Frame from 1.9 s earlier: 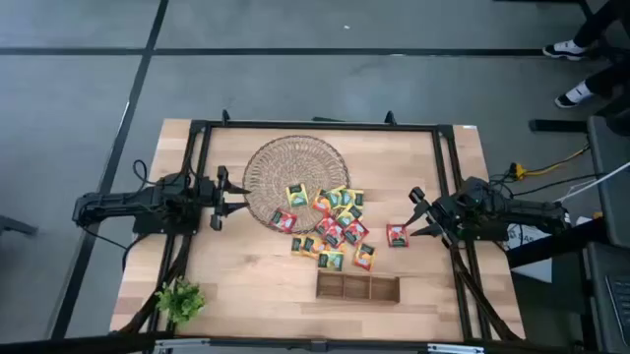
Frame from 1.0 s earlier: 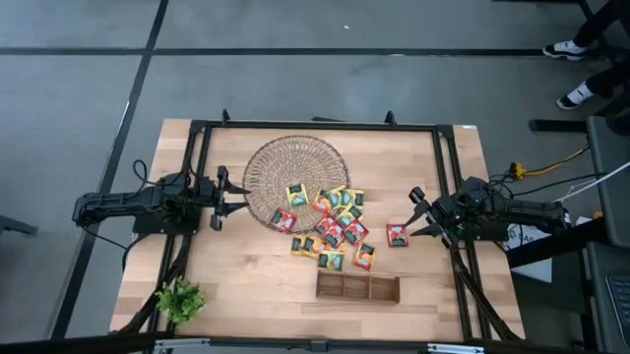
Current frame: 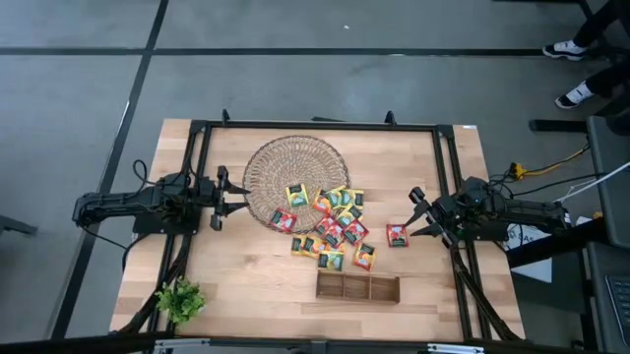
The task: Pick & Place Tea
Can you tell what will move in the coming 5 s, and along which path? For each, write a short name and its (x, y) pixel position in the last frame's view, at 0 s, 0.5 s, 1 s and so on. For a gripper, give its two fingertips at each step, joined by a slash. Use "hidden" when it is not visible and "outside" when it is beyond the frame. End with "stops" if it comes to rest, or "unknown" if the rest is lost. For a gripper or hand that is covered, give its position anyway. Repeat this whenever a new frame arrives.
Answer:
red tea bag: (345, 219) (345, 219) (345, 219) (345, 219) (345, 219) (345, 219) (340, 221) (334, 222) (328, 224) stops
robot's left gripper: (251, 194)/(250, 204) (249, 190)/(247, 200) (252, 190)/(251, 199) (266, 187)/(267, 194) (284, 190)/(285, 193) (293, 200)/(293, 200) (294, 203)/(294, 203) stops
robot's right gripper: (410, 234)/(404, 226) (399, 202)/(396, 198) (392, 192)/(392, 188) (368, 194)/(370, 188) (338, 194)/(341, 187) (325, 186)/(329, 180) (316, 186)/(320, 181) (314, 187)/(318, 184) (306, 188)/(310, 185) stops

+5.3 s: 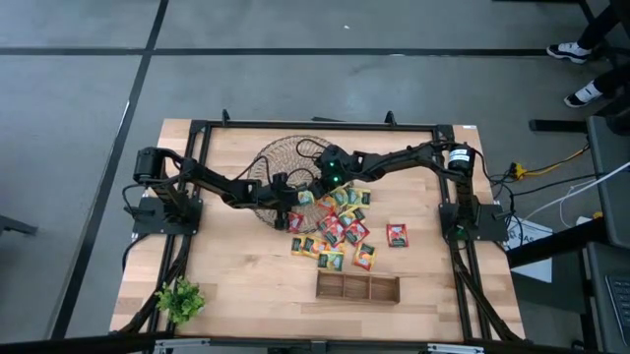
yellow tea bag: (304, 196) (303, 196) (303, 195) (303, 194) (297, 196) (296, 196) (294, 197) (297, 204) (309, 210) (312, 209) (315, 208)
robot's left gripper: (299, 202)/(299, 203) (299, 201)/(299, 201) (296, 198)/(297, 201) (289, 178)/(292, 188) (287, 186)/(288, 198) (287, 189)/(288, 196) (287, 196)/(287, 196) (288, 205)/(288, 205) (303, 209)/(303, 209) (305, 208)/(305, 208) (308, 207)/(308, 207)
robot's right gripper: (309, 189)/(311, 187) (305, 191)/(306, 191) (308, 188)/(308, 188) (308, 190)/(308, 190) (298, 194)/(298, 193) (295, 193)/(295, 193) (296, 193)/(296, 191) (319, 187)/(319, 185) (320, 214)/(320, 212) (320, 211)/(321, 200) (315, 210)/(316, 201)

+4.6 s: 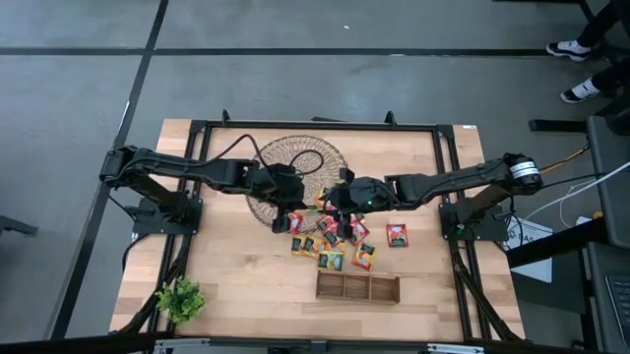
yellow tea bag: (313, 209) (315, 207) (317, 210) (333, 225) (360, 254) (360, 264) (360, 273) (358, 273) (358, 278) (358, 284) (357, 286)
robot's left gripper: (306, 208)/(306, 208) (308, 207)/(308, 207) (307, 207)/(307, 207) (304, 204)/(303, 209) (309, 205)/(309, 211) (316, 216)/(315, 222) stops
robot's right gripper: (319, 211)/(320, 200) (315, 209)/(315, 203) (315, 206)/(315, 206) (338, 221)/(338, 221) (360, 247)/(360, 247) (361, 269)/(361, 269) (362, 268)/(362, 268) (360, 268)/(360, 268) (359, 269)/(360, 267) (359, 271)/(359, 264) (367, 272)/(367, 265)

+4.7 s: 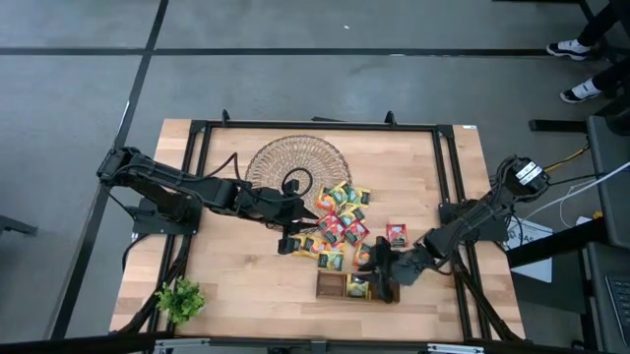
robot's left gripper: (318, 219)/(318, 225) (316, 219)/(316, 225) (302, 205)/(302, 209) (292, 209)/(292, 210) (304, 220)/(304, 220) (312, 222)/(312, 222) (312, 222)/(312, 224) (310, 220)/(310, 223) (311, 225)/(313, 231) (315, 221)/(317, 227) (315, 225)/(315, 226)
robot's right gripper: (358, 278)/(358, 271) (362, 263)/(363, 256) (351, 222)/(354, 216) (333, 220)/(334, 213) (333, 223)/(334, 217) (336, 222)/(339, 217) (335, 222)/(338, 217) (333, 220)/(334, 218) (332, 220)/(333, 218) stops

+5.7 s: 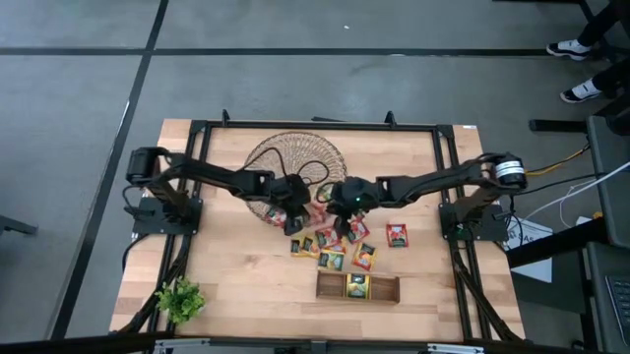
red tea bag: (315, 213) (314, 206) (314, 201) (315, 201) (314, 200) (309, 192) (302, 180) (298, 175) (298, 174) (302, 193) (309, 225)
robot's left gripper: (308, 214)/(308, 214) (302, 205)/(302, 205) (307, 197)/(307, 197) (308, 200)/(308, 200) (306, 194)/(307, 195) (298, 180)/(299, 185) (284, 169)/(286, 178) (289, 170)/(289, 182) (291, 169)/(291, 173) (293, 180)/(293, 180) (302, 220)/(302, 220)
robot's right gripper: (327, 211)/(327, 208) (318, 208)/(320, 198) (315, 206)/(317, 195) (319, 203)/(320, 198) (319, 202)/(320, 201) (317, 190)/(317, 189) (310, 180)/(310, 179) (308, 175)/(308, 175) (308, 175)/(308, 174) (316, 190)/(317, 183) (350, 200)/(353, 195)

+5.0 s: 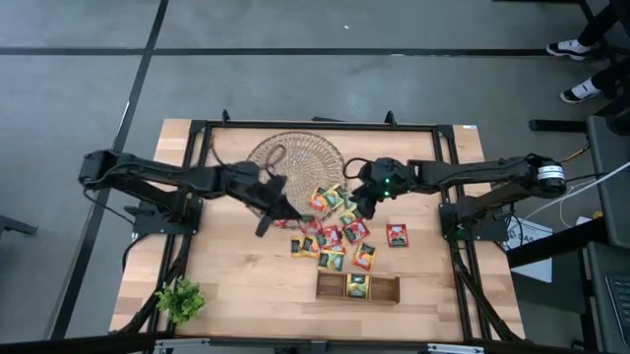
red tea bag: (309, 225) (316, 241) (324, 257) (330, 272) (330, 278) stops
robot's left gripper: (302, 220)/(302, 220) (322, 257)/(322, 257) (328, 262)/(328, 262) (326, 266)/(326, 266) (327, 263)/(326, 268) (320, 237)/(319, 243) (295, 217)/(295, 221) (281, 208)/(282, 211) (303, 199)/(303, 203) (313, 202)/(313, 204) (310, 205)/(310, 205)
robot's right gripper: (350, 200)/(353, 195) (361, 202)/(364, 197) (367, 199)/(370, 195) (367, 197)/(371, 192) (367, 197)/(371, 192) (366, 202)/(370, 197) (348, 215)/(351, 210) (337, 211)/(339, 205) (338, 197)/(341, 192) (337, 198)/(340, 193) (330, 197)/(333, 193)

